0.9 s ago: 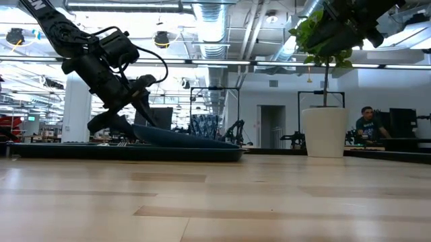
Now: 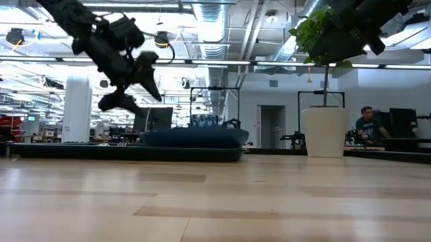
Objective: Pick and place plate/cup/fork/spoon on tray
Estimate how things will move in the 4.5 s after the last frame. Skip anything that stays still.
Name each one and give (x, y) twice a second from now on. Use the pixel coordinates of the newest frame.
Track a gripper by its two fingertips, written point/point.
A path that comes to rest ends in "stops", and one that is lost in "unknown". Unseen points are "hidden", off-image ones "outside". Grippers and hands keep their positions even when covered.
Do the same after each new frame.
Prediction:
dark blue plate: (194, 138) (190, 142) (187, 146) stops
robot's left gripper: (147, 117)/(161, 102) (120, 83)/(132, 70) (104, 32)/(103, 8) (120, 34)/(116, 10) (114, 41)/(108, 17) (100, 48)/(91, 24) (73, 42)/(26, 12) (81, 48)/(41, 20) (89, 54)/(56, 29) (89, 54)/(56, 29)
robot's right gripper: (309, 53)/(321, 61) (299, 33)/(310, 44) outside/(318, 19) (334, 36)/(337, 52) (331, 67)/(337, 80) (330, 78)/(338, 92) stops

